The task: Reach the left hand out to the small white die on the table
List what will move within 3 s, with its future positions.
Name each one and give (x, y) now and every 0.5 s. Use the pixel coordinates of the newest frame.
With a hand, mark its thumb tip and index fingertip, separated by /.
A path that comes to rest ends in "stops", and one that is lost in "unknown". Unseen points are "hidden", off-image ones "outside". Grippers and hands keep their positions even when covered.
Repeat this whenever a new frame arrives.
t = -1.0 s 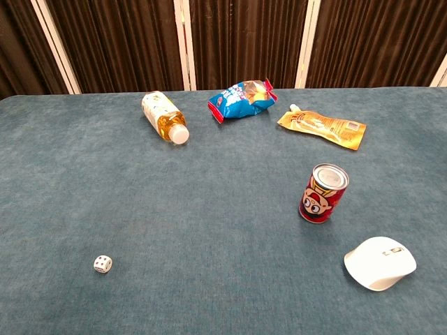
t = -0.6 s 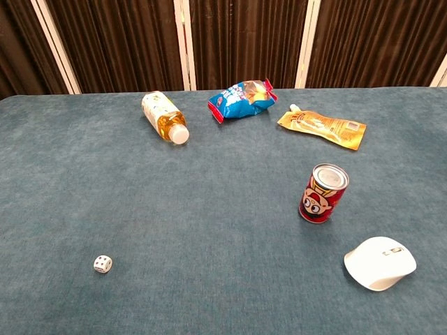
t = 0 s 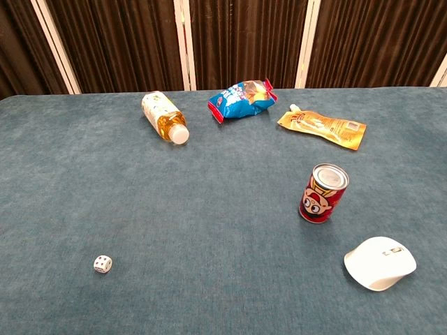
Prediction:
small white die: (103, 264) (103, 264) (103, 264) (103, 264) (103, 264) (101, 261) (89, 261)
left robot hand: outside outside (0, 276)/(66, 236) (21, 285)/(90, 247) (34, 294)/(104, 257) (31, 297)/(103, 255) (5, 297)/(71, 254)

